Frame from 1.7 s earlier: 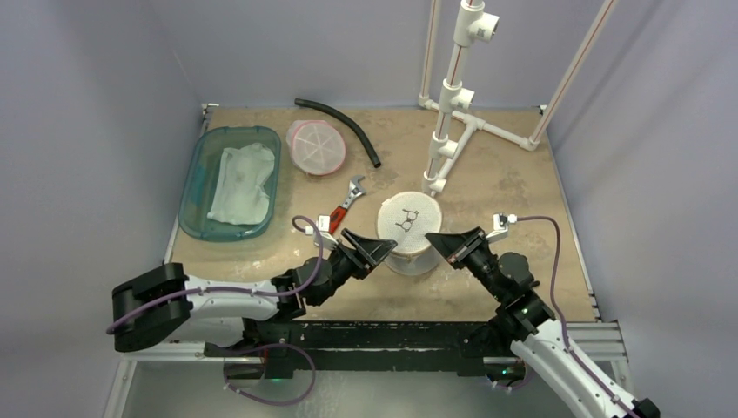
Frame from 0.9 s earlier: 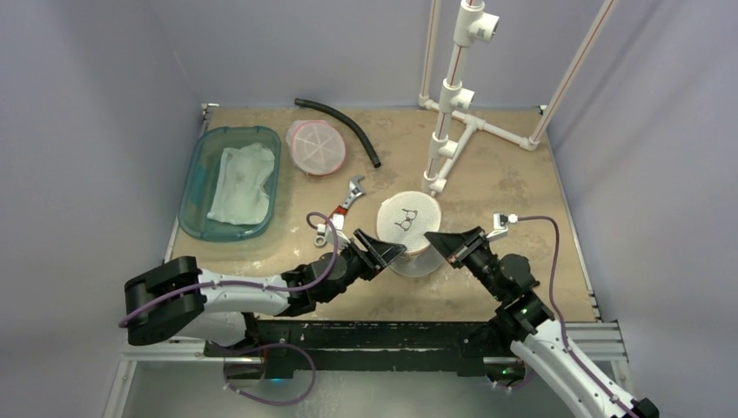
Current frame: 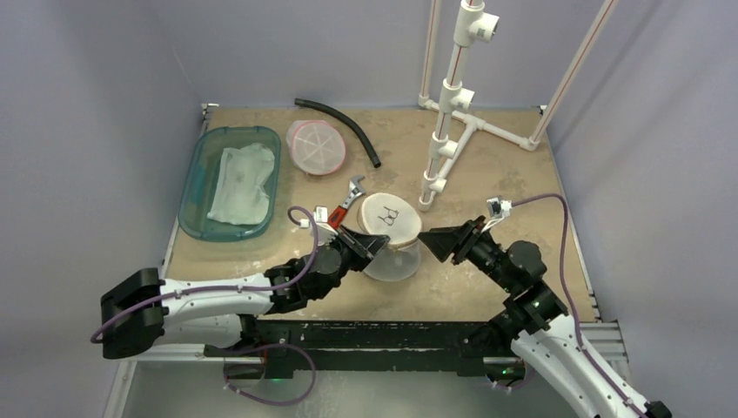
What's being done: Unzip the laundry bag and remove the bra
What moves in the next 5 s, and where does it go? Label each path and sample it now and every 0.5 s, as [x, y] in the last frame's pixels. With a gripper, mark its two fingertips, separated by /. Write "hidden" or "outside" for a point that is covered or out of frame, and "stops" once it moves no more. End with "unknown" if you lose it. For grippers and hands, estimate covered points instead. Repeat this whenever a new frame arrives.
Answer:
white mesh laundry bag with bra logo: [390, 236] [373, 231] [362, 229] [361, 231] [361, 231] [360, 231] [359, 231] [358, 232] stops
robot's left gripper: [386, 237]/[387, 236] [367, 228]/[367, 227] [364, 227]/[364, 226] [362, 228]/[363, 227] [362, 228]/[363, 227] [360, 229]/[361, 228] [359, 229]/[360, 228] [358, 229]/[359, 228] [358, 229]/[359, 228] [357, 231]/[357, 230] [356, 237]/[357, 236]
robot's right gripper: [419, 233]/[429, 230] [386, 246]/[398, 238] [375, 244]/[386, 238] [373, 236]/[382, 232] [370, 239]/[378, 235] [371, 239]/[373, 238] [369, 240]/[375, 238] [367, 243]/[374, 239] [370, 242]/[371, 242] [377, 243]/[377, 243] [385, 242]/[385, 242]

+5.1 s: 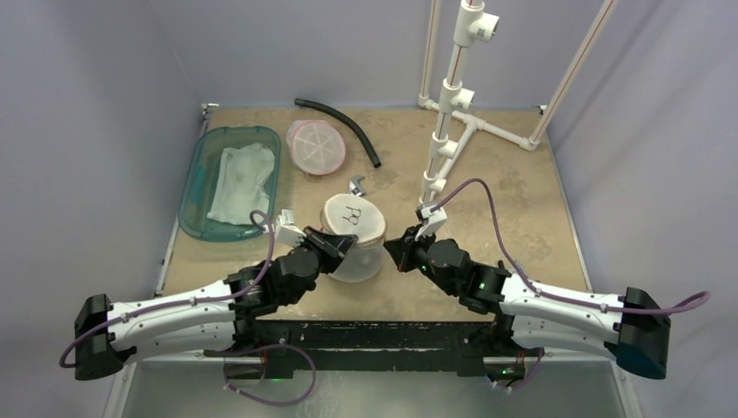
white mesh laundry bag with bra logo: [354, 237] [355, 239] [356, 242] [353, 242] [361, 232] [362, 237] [363, 243] [364, 246] [398, 232] [403, 235] [405, 236]
robot's left gripper: [354, 237]/[355, 236] [352, 244]/[353, 243] [352, 249]/[353, 249] [353, 246]/[354, 246] [353, 249]/[354, 250] [350, 258]/[351, 259] [355, 264]/[355, 265] [350, 256]/[355, 261] [340, 253]/[353, 252] [370, 265]/[382, 260] [393, 254]/[403, 246]
robot's right gripper: [386, 241]/[386, 241] [392, 240]/[392, 240] [398, 246]/[398, 246] [386, 255]/[404, 242] [403, 232]/[417, 223] [395, 242]/[400, 234] [390, 244]/[394, 238] [392, 244]/[392, 244] [412, 224]/[412, 224] [420, 232]/[420, 232] [423, 236]/[423, 236]

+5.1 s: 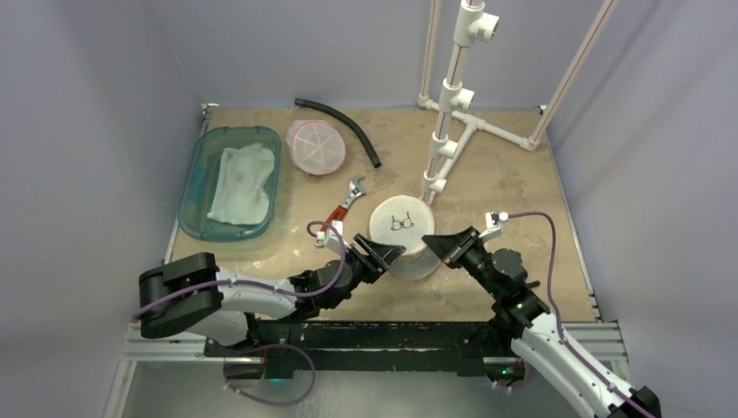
white mesh laundry bag with bra logo: [406, 237] [405, 235] [392, 232] [387, 231] [385, 230] [383, 231] [381, 232] [376, 233] [364, 237] [356, 241] [353, 244]
robot's left gripper: [395, 255]/[403, 247] [386, 243]/[388, 241] [373, 232]/[374, 231] [371, 231]/[372, 230] [368, 230]/[369, 229] [369, 230]/[370, 229] [367, 229]/[368, 228] [359, 233]/[360, 232] [346, 239]/[347, 238] [335, 245]/[335, 245] [333, 249]/[334, 249]
robot's right gripper: [424, 237]/[424, 237] [419, 234]/[431, 233] [406, 247]/[418, 240] [382, 257]/[394, 251] [381, 247]/[392, 243] [381, 243]/[385, 242] [390, 240]/[391, 239] [399, 240]/[400, 240] [396, 240]/[396, 240] [384, 250]/[406, 239] [384, 230]/[397, 227]

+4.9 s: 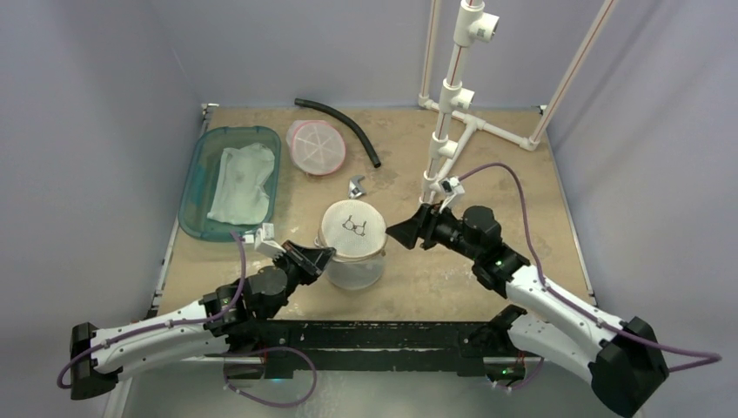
white mesh laundry bag with bra logo: [353, 244] [355, 245] [375, 242] [395, 239] [400, 238] [402, 238] [399, 232] [375, 234] stops
robot's left gripper: [333, 249]/[333, 248] [335, 252]/[336, 252] [331, 257]/[344, 251] [358, 270]/[372, 264] [384, 260]/[394, 251] [395, 259]/[403, 250] [386, 245]/[388, 243] [364, 234]/[365, 233] stops
robot's right gripper: [387, 229]/[401, 225] [381, 234]/[392, 232] [388, 230]/[388, 230] [414, 230]/[414, 230] [421, 235]/[421, 235] [422, 238]/[422, 238] [410, 236]/[424, 236] [410, 238]/[425, 232] [407, 243]/[417, 236] [388, 255]/[400, 246] [381, 248]/[394, 241]

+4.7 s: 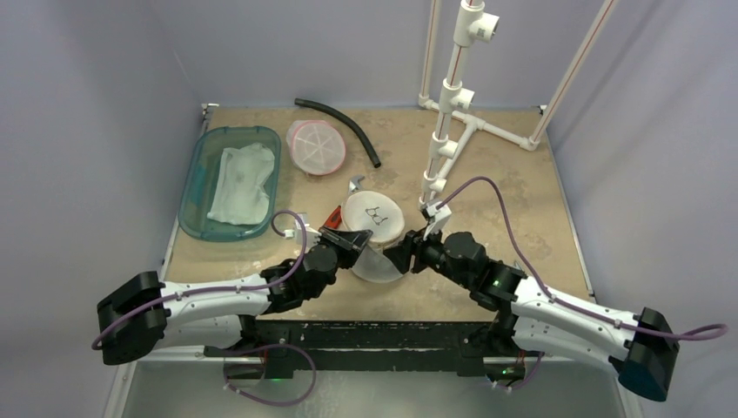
white mesh laundry bag with bra logo: [375, 236] [374, 236] [374, 236] [373, 237] [372, 237] [371, 236] [370, 236] [370, 236] [369, 236] [365, 239] [361, 242]
robot's left gripper: [369, 232]/[369, 230] [368, 232]/[368, 231] [368, 232]/[368, 231] [366, 233]/[367, 231] [365, 232]/[366, 231] [364, 232]/[365, 231] [364, 232]/[365, 231] [364, 232]/[364, 231] [364, 232]/[364, 231] [361, 235]/[361, 233] [352, 239]/[352, 238]
robot's right gripper: [384, 250]/[397, 243] [378, 248]/[391, 240] [375, 247]/[385, 243] [376, 251]/[387, 246] [376, 251]/[384, 247] [379, 250]/[382, 249] [382, 248]/[382, 248] [375, 248]/[387, 244] [379, 249]/[381, 248] [383, 248]/[383, 248] [392, 247]/[392, 247]

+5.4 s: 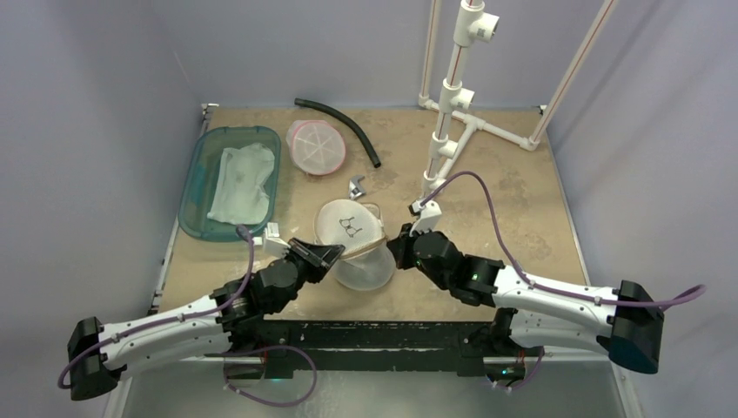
white mesh laundry bag with bra logo: [356, 244] [352, 247] [351, 250] [355, 253] [368, 245] [382, 234] [386, 237] [387, 241] [390, 245] [396, 249] [426, 242]
robot's left gripper: [341, 247]/[342, 246] [334, 254]/[335, 253] [342, 256]/[344, 256] [348, 258]/[349, 258] [341, 259]/[357, 259] [359, 269]/[373, 262] [374, 256]/[387, 248] [342, 204]/[367, 203] [369, 206]/[388, 213] [382, 218]/[383, 218] [392, 219]/[393, 220]
robot's right gripper: [390, 241]/[390, 241] [387, 247]/[406, 240] [385, 238]/[397, 234] [379, 251]/[387, 247] [384, 241]/[384, 241] [405, 232]/[405, 232] [412, 233]/[412, 233] [409, 243]/[409, 243] [410, 248]/[410, 248] [405, 254]/[419, 245] [424, 232]/[444, 223]

